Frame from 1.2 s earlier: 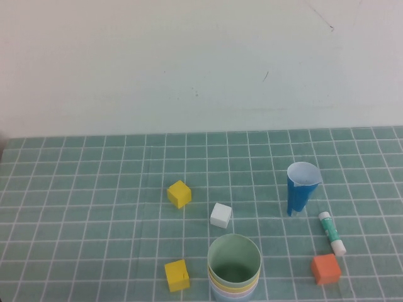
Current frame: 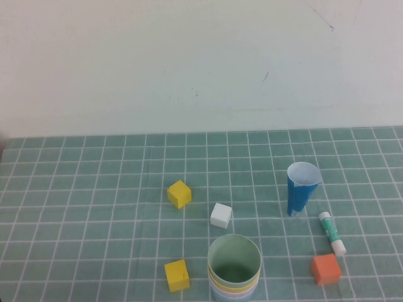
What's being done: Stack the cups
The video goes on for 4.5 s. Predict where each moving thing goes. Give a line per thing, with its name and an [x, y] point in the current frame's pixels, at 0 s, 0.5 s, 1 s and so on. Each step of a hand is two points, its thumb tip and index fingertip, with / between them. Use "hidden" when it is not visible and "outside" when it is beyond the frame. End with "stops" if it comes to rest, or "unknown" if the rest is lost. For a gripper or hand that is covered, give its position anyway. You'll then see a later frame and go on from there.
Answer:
green cup: [234, 264] [234, 264] [234, 264] [234, 264] [237, 268] [304, 258] hidden hidden hidden [375, 215]
yellow cup: [234, 271] [234, 271] [234, 271] [234, 271] [236, 273] [303, 260] hidden hidden hidden hidden
human hand: outside outside outside outside outside [273, 282]/[309, 273] outside outside outside [372, 220]/[385, 203]

